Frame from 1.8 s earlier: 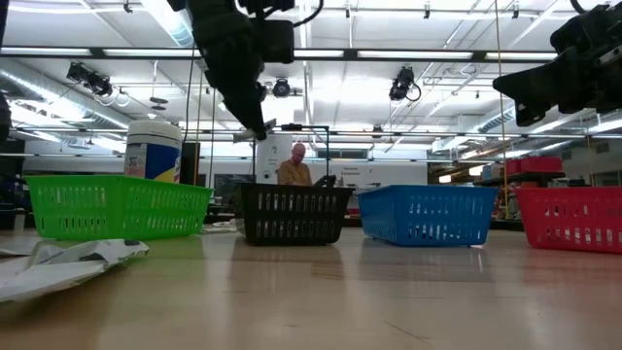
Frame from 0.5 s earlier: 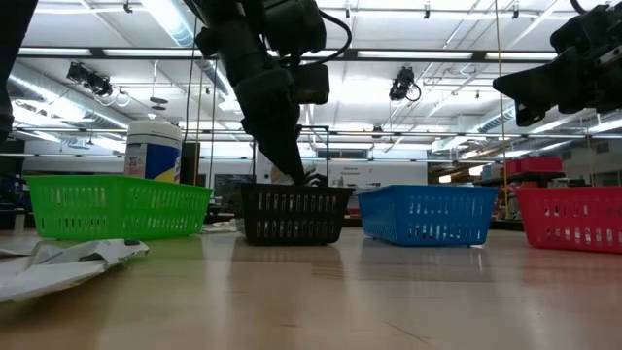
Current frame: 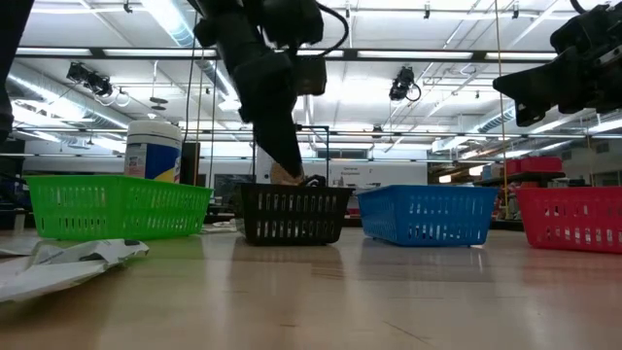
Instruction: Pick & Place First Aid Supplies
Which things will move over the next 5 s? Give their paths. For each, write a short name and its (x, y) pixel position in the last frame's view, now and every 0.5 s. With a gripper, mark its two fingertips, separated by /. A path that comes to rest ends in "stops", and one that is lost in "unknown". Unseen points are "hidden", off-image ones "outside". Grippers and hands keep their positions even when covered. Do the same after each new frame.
wrapped adhesive bandage: (223, 229) (223, 229) (223, 229) (223, 229) (223, 229) (223, 229) (223, 229) (225, 223) (228, 207) (221, 172) (191, 148)
robot's left gripper: (297, 176)/(296, 165) (264, 156)/(279, 145) (237, 176)/(256, 172) (226, 207)/(248, 208) (221, 221)/(243, 225) (219, 229)/(240, 233) (224, 230)/(235, 232) (225, 230)/(234, 232) (225, 207)/(233, 207) (222, 169)/(230, 167) (188, 146)/(195, 144)

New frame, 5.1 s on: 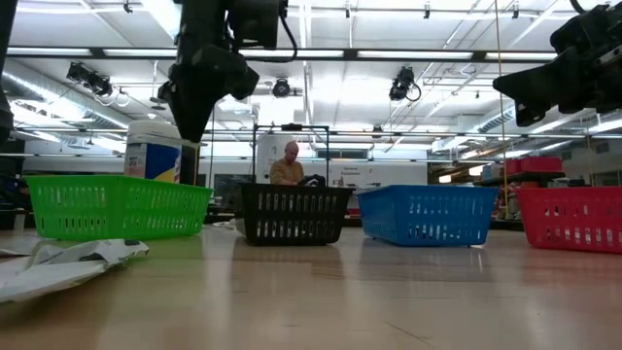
wrapped adhesive bandage: (185, 143) (178, 138) (149, 165) hidden hidden hidden hidden hidden hidden hidden hidden
robot's left gripper: (187, 145)/(193, 142) (183, 139)/(186, 137) (151, 167)/(156, 166) (140, 184)/(146, 185) (144, 184)/(152, 186) (176, 152)/(184, 146) (195, 145)/(206, 140) (192, 159)/(199, 156) (187, 179)/(196, 174) (172, 201)/(182, 198) (171, 221)/(178, 224)

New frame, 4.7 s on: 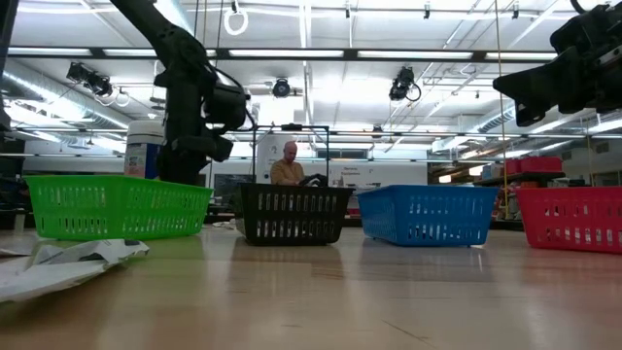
wrapped adhesive bandage: hidden hidden hidden hidden hidden hidden hidden hidden (191, 135) (175, 136) (151, 162)
robot's left gripper: (174, 207)/(183, 206) (176, 222)/(182, 225) (176, 225)/(183, 228) (176, 227)/(182, 229) (175, 228)/(178, 229) (175, 222)/(178, 223) (180, 195)/(183, 194) (197, 156)/(201, 153) (189, 139)/(197, 134) (172, 133)/(179, 127) (141, 165)/(149, 162)

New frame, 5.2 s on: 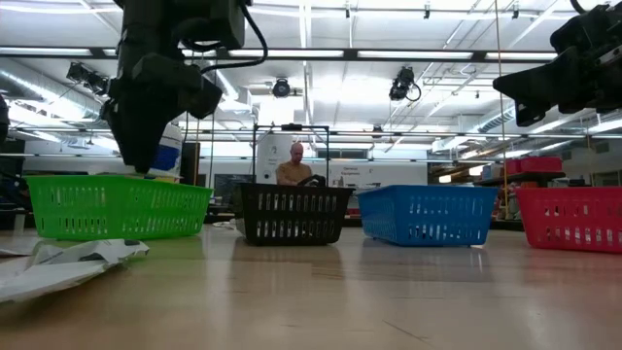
robot's left gripper: (134, 175)/(140, 173) (134, 188)/(142, 186) (143, 189)/(158, 185) (166, 158)/(183, 144) (216, 124)/(228, 111) (227, 131)/(244, 122) (229, 168)/(247, 164) (233, 202)/(253, 198) (233, 205)/(255, 204) (229, 207)/(251, 209) (228, 222)/(251, 225)

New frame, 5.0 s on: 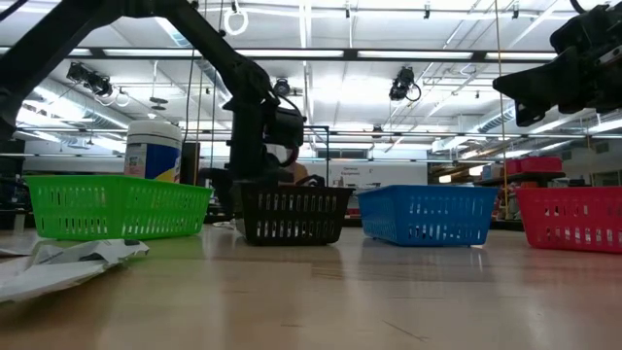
robot's left gripper: (228, 222)/(251, 225) (229, 226)/(252, 229) (234, 227)/(258, 229) (239, 227)/(262, 228) (239, 231)/(263, 233) (244, 233)/(258, 233) (245, 232)/(256, 233) (246, 222)/(256, 222) (238, 219)/(248, 220) (236, 203)/(254, 205) (233, 219)/(259, 221)

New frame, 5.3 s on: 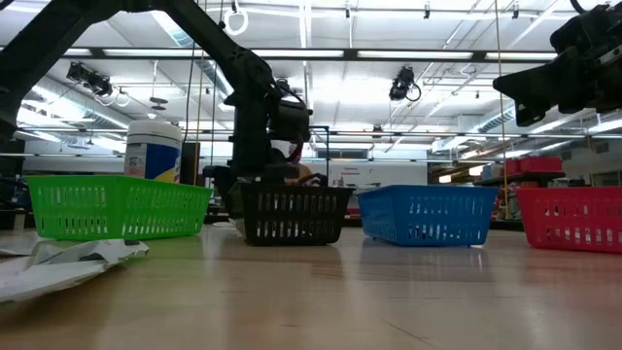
white gauze packet: (238, 225) (238, 225) (240, 225) (242, 225) (242, 225) (242, 224) (247, 207) (260, 157) (262, 129) (262, 119) (260, 118)
robot's left gripper: (233, 220)/(258, 223) (230, 226)/(255, 230) (234, 227)/(253, 230) (237, 228)/(251, 230) (237, 228)/(247, 229) (233, 228)/(241, 229) (240, 210)/(248, 210) (251, 162)/(258, 160) (250, 133)/(256, 129) (247, 127)/(252, 122) (243, 125)/(247, 120)

